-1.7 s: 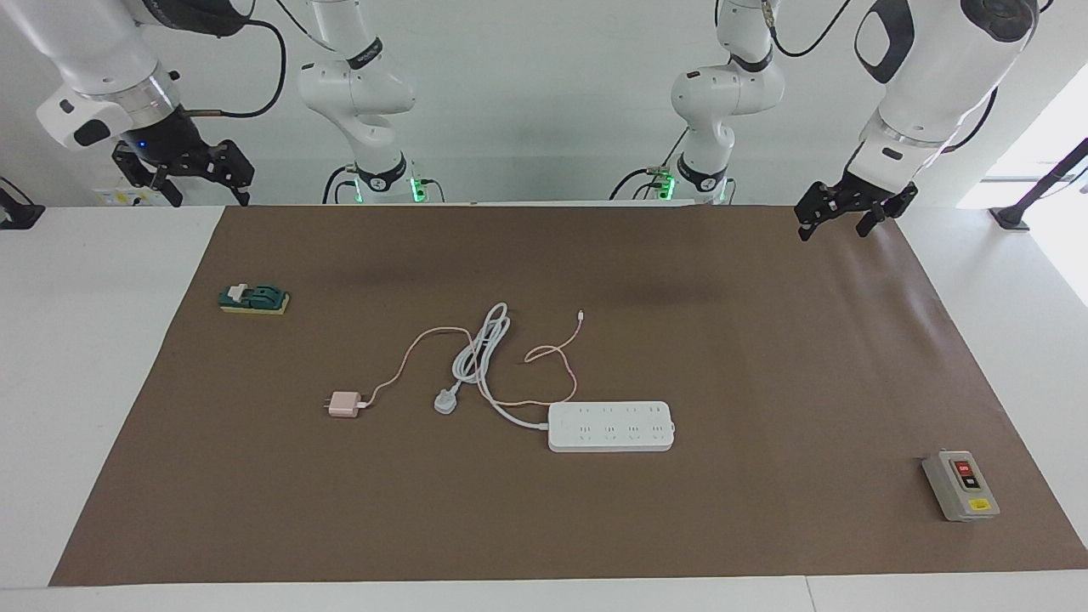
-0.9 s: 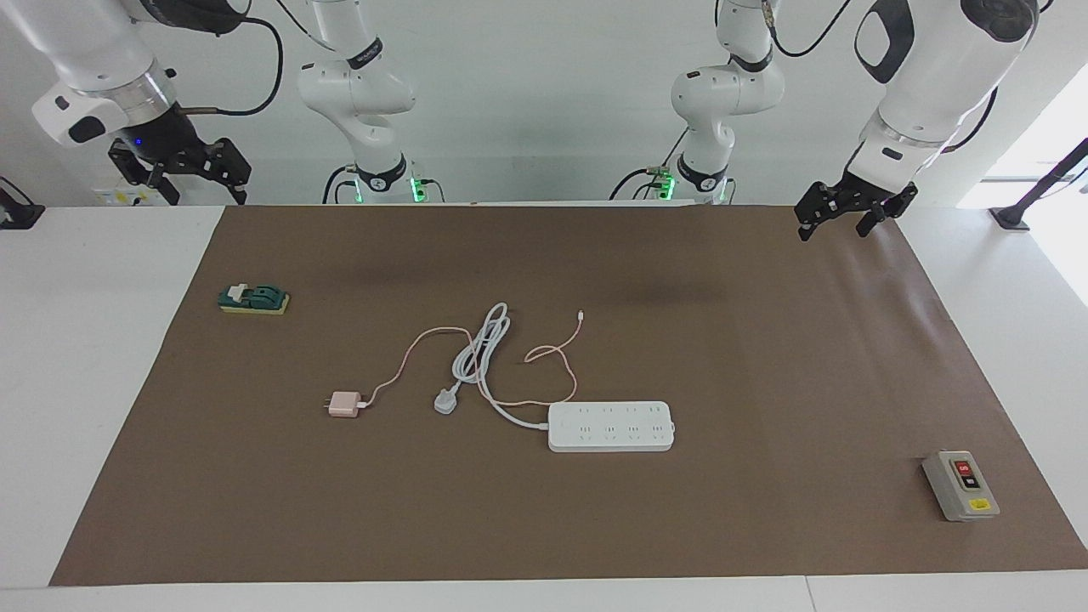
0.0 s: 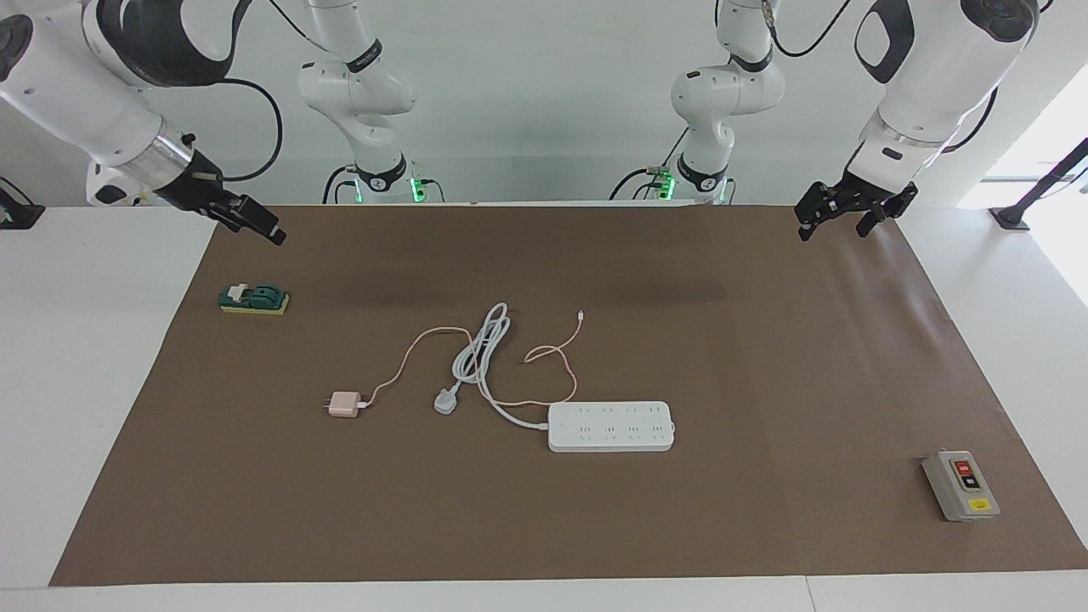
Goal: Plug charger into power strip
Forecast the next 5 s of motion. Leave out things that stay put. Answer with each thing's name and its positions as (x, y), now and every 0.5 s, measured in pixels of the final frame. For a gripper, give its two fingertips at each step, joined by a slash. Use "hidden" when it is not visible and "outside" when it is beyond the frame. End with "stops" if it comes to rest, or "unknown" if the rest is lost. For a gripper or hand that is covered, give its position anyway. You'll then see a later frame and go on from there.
pink charger with cable: (345, 405) (345, 405) (345, 405) (345, 405) (345, 405) (345, 405) (345, 405) (345, 406) (349, 408) (385, 394) (445, 363)
robot's left gripper: (807, 235)/(860, 230) (807, 235)/(860, 230) (805, 233)/(858, 229) (799, 231)/(855, 228) (760, 238)/(816, 237) (706, 239)/(756, 245) (627, 235)/(659, 253) (607, 259)/(619, 284) (616, 272)/(613, 302) (594, 268)/(587, 299) (592, 272)/(586, 303)
robot's right gripper: (241, 229)/(281, 241) (284, 292)/(286, 326) (314, 325)/(308, 367) (325, 350)/(318, 391) (331, 375)/(322, 416) (338, 382)/(328, 423) (352, 386)/(343, 427) (355, 399)/(350, 422) (356, 400)/(351, 423) (389, 391)/(384, 416) (455, 354)/(453, 381)

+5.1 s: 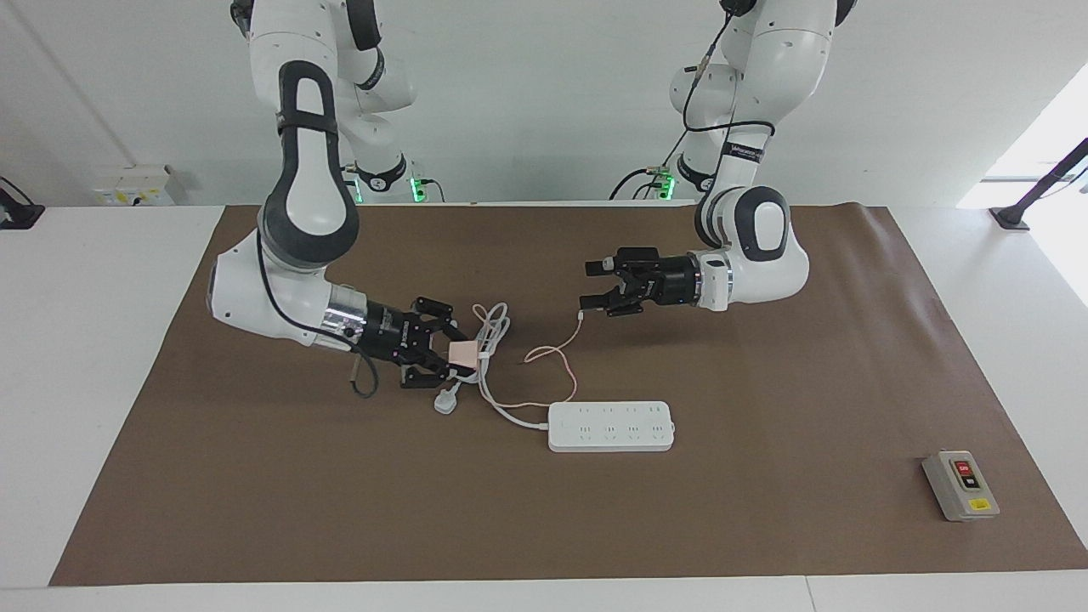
pink charger with cable: (462, 354) (524, 324) (567, 311) (571, 309) (571, 311) (576, 311) (576, 312) (576, 313) (606, 310) (662, 303) (692, 303)
robot's left gripper: (591, 271)/(585, 303) (589, 272)/(584, 304) (590, 276)/(585, 307) (598, 288)/(595, 321) (598, 292)/(595, 325) (593, 295)/(591, 324) (587, 304)/(587, 320) (588, 307)/(588, 318) (606, 306)/(611, 317) (670, 287)/(682, 291) (691, 295)/(705, 295)
robot's right gripper: (472, 344)/(470, 372) (533, 313)/(533, 340) (571, 304)/(573, 329) (576, 302)/(578, 327) (575, 304)/(577, 329) (581, 304)/(583, 329) (581, 304)/(583, 329) (581, 304)/(583, 329) (577, 291)/(576, 338) (556, 296)/(549, 345) (480, 313)/(466, 362)

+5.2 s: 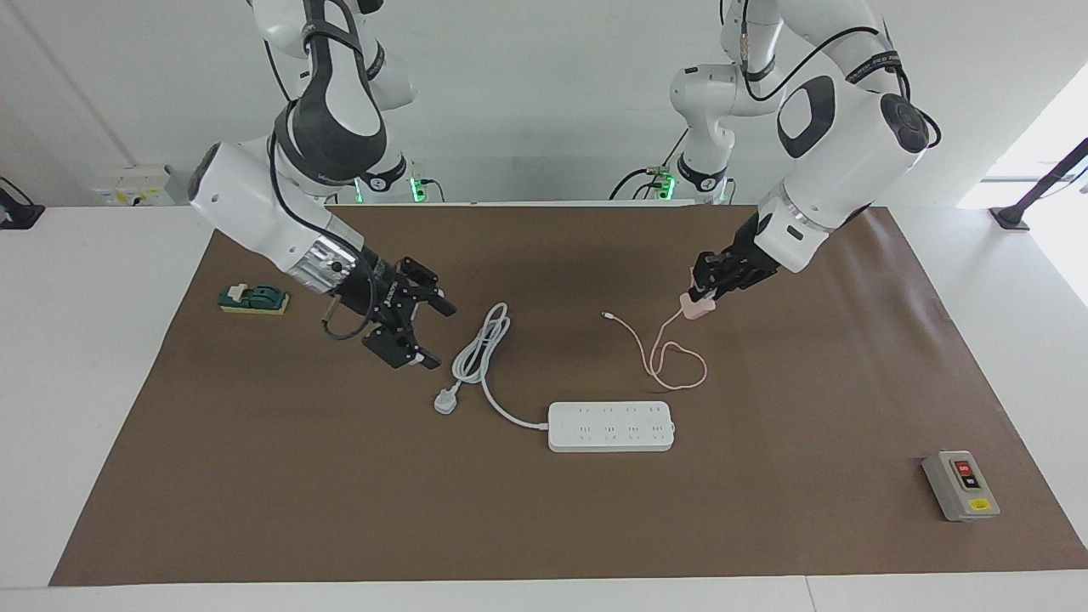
pink charger with cable: (697, 304) (718, 297) (736, 293) (721, 316) (693, 348) (664, 381) (658, 391) stops
robot's left gripper: (697, 297)/(711, 297) (717, 289)/(732, 286) (732, 286)/(744, 279) (734, 305)/(734, 291) (695, 356)/(689, 342) (670, 385)/(664, 370) (663, 396)/(658, 381) stops
robot's right gripper: (451, 314)/(437, 362) (377, 304)/(383, 343) (326, 293)/(351, 319) (260, 275)/(308, 283) (225, 231)/(282, 227) (216, 220)/(277, 217) stops

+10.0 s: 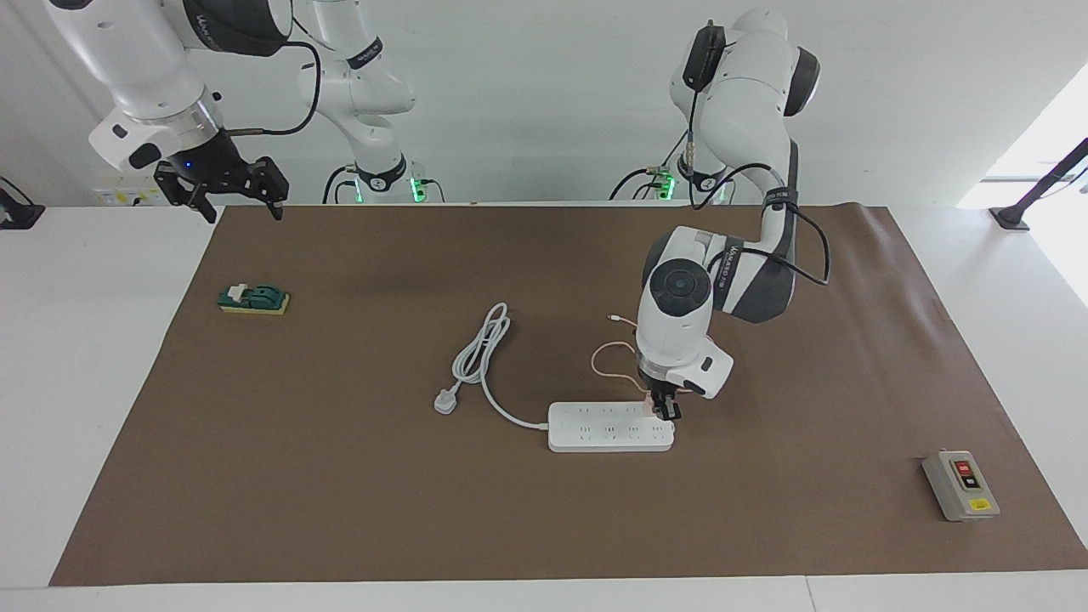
robot's left gripper: (661, 409)/(656, 393) (659, 409)/(657, 394) (660, 409)/(656, 394) (659, 409)/(657, 394) (660, 410)/(656, 394) (658, 410)/(658, 395) (660, 411)/(659, 395) (718, 402)/(710, 355) (842, 311)/(860, 273) (842, 311)/(860, 273) (853, 303)/(878, 268)

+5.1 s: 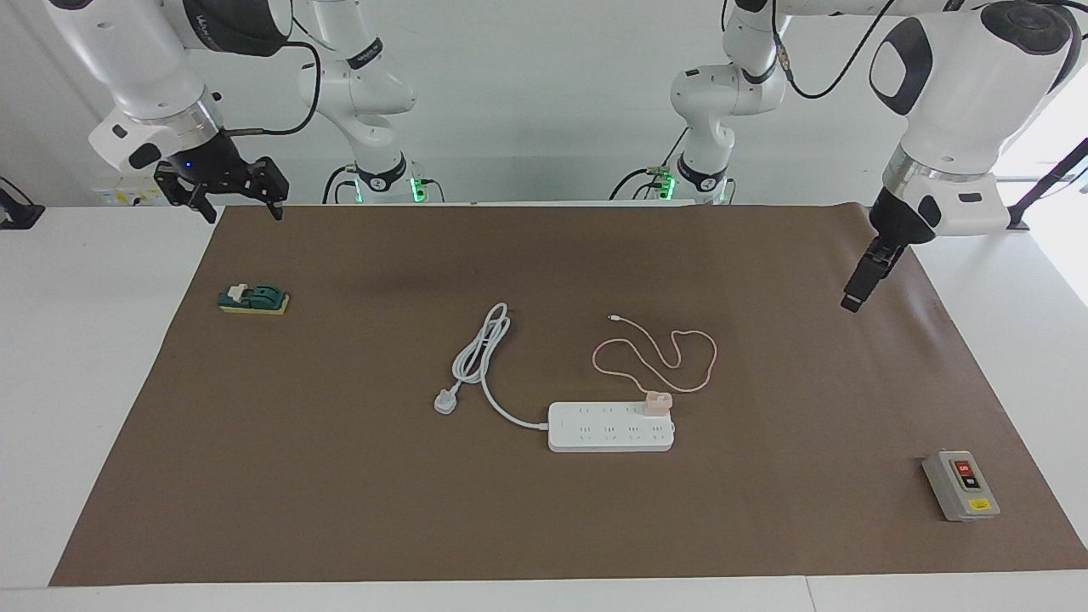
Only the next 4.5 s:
robot's left gripper: (853, 303)/(878, 268) (850, 302)/(877, 268) (850, 302)/(877, 268) (843, 299)/(874, 267) (843, 299)/(874, 267) (842, 304)/(867, 271) (805, 328)/(824, 293) (809, 308)/(845, 284) (840, 218)/(889, 206) (827, 211)/(880, 204)

